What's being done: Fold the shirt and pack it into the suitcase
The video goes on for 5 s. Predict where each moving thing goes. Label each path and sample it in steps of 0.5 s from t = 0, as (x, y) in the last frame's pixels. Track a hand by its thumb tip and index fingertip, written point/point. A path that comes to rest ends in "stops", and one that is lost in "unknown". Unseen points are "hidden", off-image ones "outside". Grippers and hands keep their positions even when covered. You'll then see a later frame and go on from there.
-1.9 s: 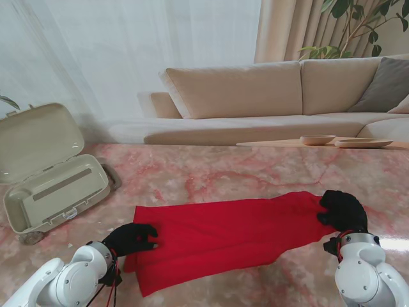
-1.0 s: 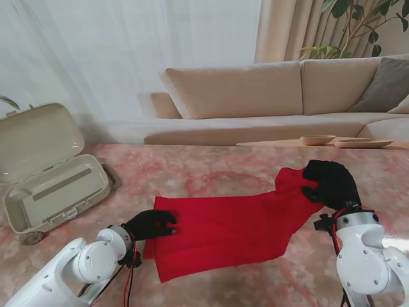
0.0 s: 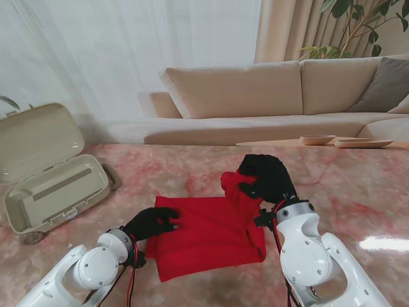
red shirt: (208, 228) (204, 228) (201, 229) (198, 229) (198, 232) (199, 235) stops
left hand: (177, 226)/(178, 216) (172, 217)/(172, 206) (167, 216)/(166, 205) (162, 214)/(161, 204) (160, 215)/(159, 204) (160, 215)/(159, 202) (162, 215)/(161, 199) (160, 214)/(159, 198) (158, 215)/(157, 199) (159, 216)/(157, 199) (161, 219)/(159, 199)
right hand: (239, 185)/(240, 171) (224, 184)/(224, 171) (213, 186)/(214, 173) (202, 188)/(204, 174) (191, 202)/(191, 189) (184, 213)/(184, 199) (184, 210)/(183, 197) (181, 204)/(182, 192) (171, 214)/(176, 202) (165, 218)/(175, 209) (179, 209)/(191, 203)

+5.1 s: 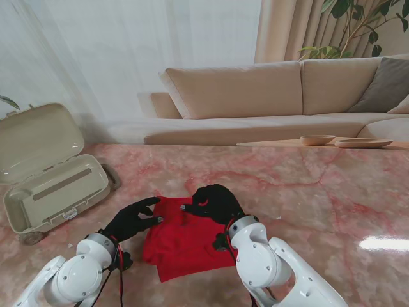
left hand: (162, 219)/(160, 200) (169, 223)/(168, 205) (172, 226)/(170, 210) (172, 221)/(173, 209) (169, 208)/(171, 197) (159, 207)/(157, 195) (160, 226)/(150, 207) (156, 223)/(147, 205) (150, 224)/(144, 207) (155, 233)/(148, 217) (155, 235)/(149, 219)
right hand: (181, 207)/(194, 202) (206, 203)/(219, 199) (227, 205)/(238, 202) (229, 213)/(240, 209) (231, 217)/(241, 212) (232, 217)/(243, 213) (234, 220)/(245, 215) (238, 221)/(251, 215) (240, 224)/(254, 218) (238, 227)/(252, 220) (233, 228)/(247, 221)

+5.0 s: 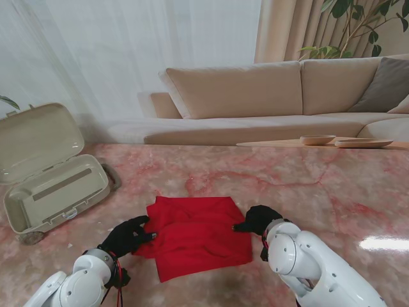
red shirt: (194, 236) (195, 236) (195, 236) (196, 236) (198, 235) (207, 231) (218, 225) (218, 223) (212, 223) (207, 223) (204, 224)
left hand: (155, 235)/(149, 219) (157, 235)/(150, 219) (154, 236)/(148, 220) (149, 238)/(144, 220) (148, 239)/(143, 222) (164, 240)/(160, 225) (177, 233)/(175, 218) (183, 230)/(182, 215) stops
right hand: (233, 228)/(247, 221) (233, 230)/(243, 221) (235, 229)/(242, 219) (237, 227)/(244, 217) (240, 223)/(246, 214) (248, 212)/(254, 205) (252, 202)/(258, 196) (243, 198)/(250, 191) (220, 199)/(226, 191) (197, 200)/(203, 192) (185, 208)/(191, 200)

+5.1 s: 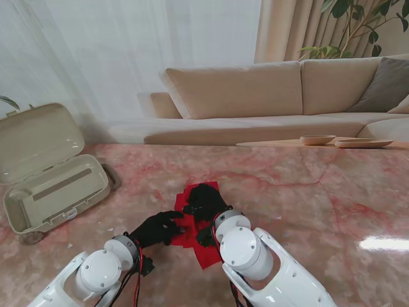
red shirt: (204, 224) (201, 226) (200, 227) (200, 227) (200, 227) (200, 227) (200, 228) (199, 229) (198, 230) (197, 236) (196, 244)
left hand: (184, 230)/(183, 215) (178, 229)/(175, 214) (170, 224)/(168, 209) (166, 216)/(164, 202) (176, 197)/(176, 182) (192, 177)/(196, 161) (195, 183)/(200, 169) (195, 193)/(201, 179) (195, 204)/(202, 190) (191, 215)/(197, 201) (183, 228)/(190, 213)
right hand: (183, 209)/(190, 201) (176, 219)/(183, 212) (173, 221)/(183, 215) (177, 215)/(188, 210) (191, 221)/(200, 216) (204, 236)/(212, 230) (202, 240)/(210, 234) (201, 243)/(208, 237) (199, 246)/(207, 240) (200, 246)/(208, 240) (204, 242)/(212, 236)

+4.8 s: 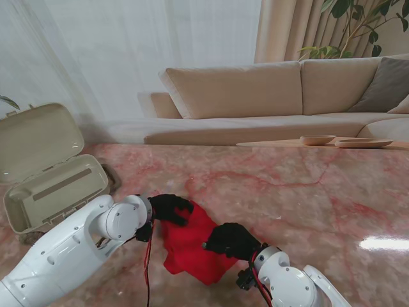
red shirt: (196, 243) (197, 247) (196, 249) stops
left hand: (186, 223)/(192, 209) (179, 235)/(185, 220) (175, 244)/(177, 229) (171, 246)/(169, 233) (179, 226)/(177, 212) (197, 228)/(197, 217) (199, 239)/(199, 228) (197, 240)/(199, 230) (190, 228)/(190, 216) (155, 212)/(152, 195) (127, 208)/(122, 188)
right hand: (203, 245)/(211, 239) (206, 237)/(213, 232) (205, 226)/(213, 221) (208, 219)/(215, 214) (213, 230)/(218, 223) (207, 245)/(211, 237) (206, 249)/(212, 242) (209, 249)/(213, 242) (212, 234)/(217, 227) (220, 213)/(225, 206) (223, 206)/(228, 200)

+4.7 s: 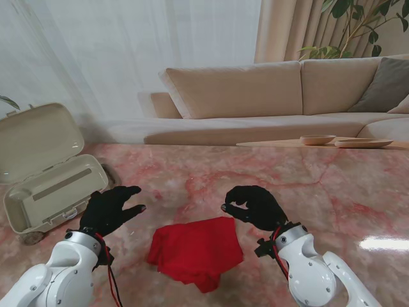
small beige suitcase: (51, 171) (51, 171) (51, 171) (51, 171) (51, 171) (51, 171) (51, 171) (53, 170) (63, 165) (81, 157) (101, 153)
left hand: (145, 208)/(141, 189) (117, 208)/(112, 188) (90, 209)/(83, 186) (82, 212)/(75, 190) (78, 216)/(74, 196) (76, 219)/(72, 202) (73, 219)/(73, 204) (74, 217)/(76, 204) (85, 213)/(87, 200) (102, 208)/(105, 195) (118, 206)/(122, 194)
right hand: (222, 207)/(228, 200) (223, 206)/(228, 200) (223, 205)/(228, 200) (221, 207)/(226, 202) (219, 209)/(224, 204) (216, 212)/(222, 207) (216, 213)/(221, 208) (215, 213)/(220, 208) (216, 214)/(221, 209) stops

